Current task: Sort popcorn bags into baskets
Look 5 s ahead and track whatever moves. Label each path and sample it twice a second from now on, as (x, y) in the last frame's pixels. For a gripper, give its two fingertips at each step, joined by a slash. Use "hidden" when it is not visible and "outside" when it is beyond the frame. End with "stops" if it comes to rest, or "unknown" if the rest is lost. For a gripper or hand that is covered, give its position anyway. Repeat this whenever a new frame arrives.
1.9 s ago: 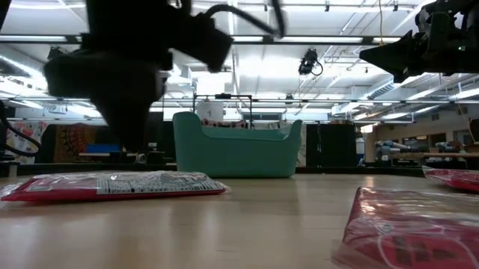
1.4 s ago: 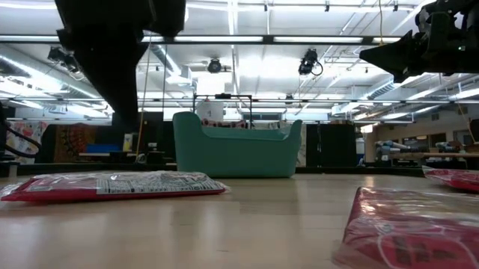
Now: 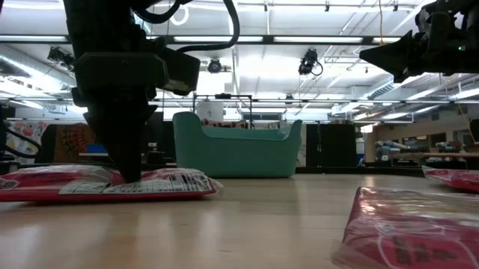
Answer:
red popcorn bag: (105, 185) (143, 161) (183, 136) (235, 96) (228, 129) (232, 139) stops
red popcorn bag: (421, 229) (421, 229) (421, 229) (421, 229) (421, 229) (421, 229) (421, 229) (421, 229) (421, 229) (388, 200) (310, 187)
left gripper: (131, 183)/(135, 180) (161, 153)/(165, 150) (192, 121)/(196, 118) (237, 81)/(240, 80) (225, 118)/(228, 116) (242, 120)/(245, 117) (296, 101)/(302, 96) (353, 109)/(366, 97) (398, 177)/(414, 166) (305, 197)/(311, 192) (275, 146)/(283, 142)

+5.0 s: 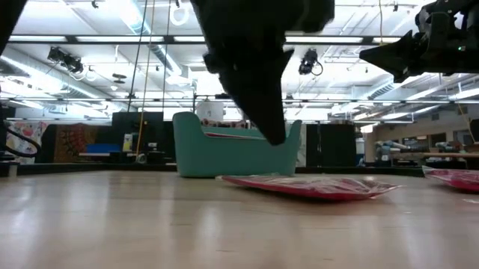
red popcorn bag: (310, 187) (310, 187) (310, 187) (288, 185) (259, 182) (248, 180) (248, 180) (249, 179) (260, 152) (264, 97) (269, 95)
red popcorn bag: hidden hidden hidden hidden (414, 195) (398, 192) stops
left gripper: (275, 146)/(283, 142) (360, 168)/(363, 162) (444, 190)/(444, 182) (408, 199)/(410, 192) (322, 175)/(327, 171) (283, 150)/(289, 146) (250, 175)/(254, 169) (230, 185)/(234, 180) (240, 134)/(245, 131) (257, 53)/(261, 51) (257, 60)/(260, 58)

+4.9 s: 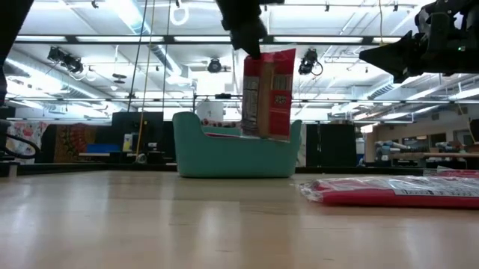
red popcorn bag: (268, 95) (273, 94) (248, 107) (229, 120) (231, 128) (233, 133) stops
red popcorn bag: (398, 192) (398, 192) (398, 192) (398, 192) (398, 192) (398, 192) (398, 192) (379, 191) (284, 185) (189, 179) (189, 179)
left gripper: (255, 59)/(258, 58) (264, 62)/(267, 60) (228, 83)/(231, 81) (205, 97)/(209, 94) (237, 85)/(242, 81) (288, 93)/(299, 85) (364, 135)/(376, 125) (399, 179)/(375, 177) (290, 173)/(281, 170) (182, 167)/(188, 163) (193, 181)/(199, 175)

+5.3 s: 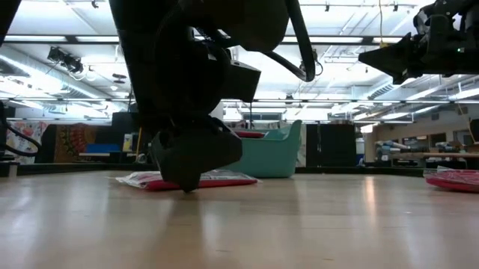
red popcorn bag: (189, 179) (189, 179) (189, 179) (189, 179) (189, 179) (193, 179) (216, 143) (239, 107) (239, 107) (233, 120) (231, 127)
left gripper: (187, 193)/(193, 185) (183, 155)/(188, 151) (168, 125)/(172, 121) (169, 91)/(176, 88) (179, 131)/(191, 128) (198, 176)/(191, 173) (218, 140)/(215, 137) (238, 104)/(239, 101) (238, 103)/(241, 101) (230, 111)/(233, 108) (243, 103)/(248, 99)

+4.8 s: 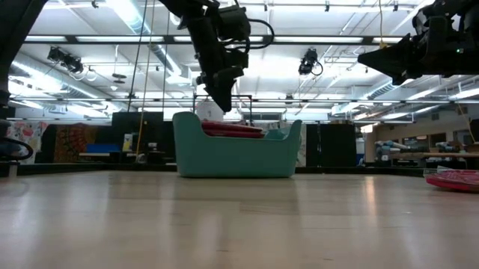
red popcorn bag: (459, 180) (459, 180) (459, 180) (459, 180) (459, 180) (457, 182) (324, 181) (316, 180) stops
left gripper: (226, 113)/(230, 111) (268, 88)/(275, 82) (304, 80)/(314, 71) (374, 98)/(387, 88) (434, 134)/(454, 127) (441, 186)/(435, 184) (275, 160)/(282, 156) (284, 136)/(289, 133) (279, 153)/(286, 149) (283, 160)/(291, 156) (289, 159)/(297, 156)

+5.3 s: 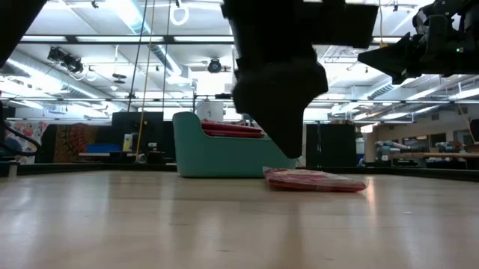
red popcorn bag: (314, 180) (314, 180) (311, 179) (311, 132) (285, 83) (271, 76) (247, 104) (233, 121) stops
left gripper: (292, 159)/(300, 155) (284, 194)/(288, 188) (277, 191)/(281, 187) (284, 87)/(289, 84) (269, 38)/(273, 35) (260, 41)/(263, 38) (224, 80)/(227, 78) (198, 109)/(201, 107) (196, 102)/(199, 99) (197, 86)/(200, 82) (198, 76)/(201, 72)

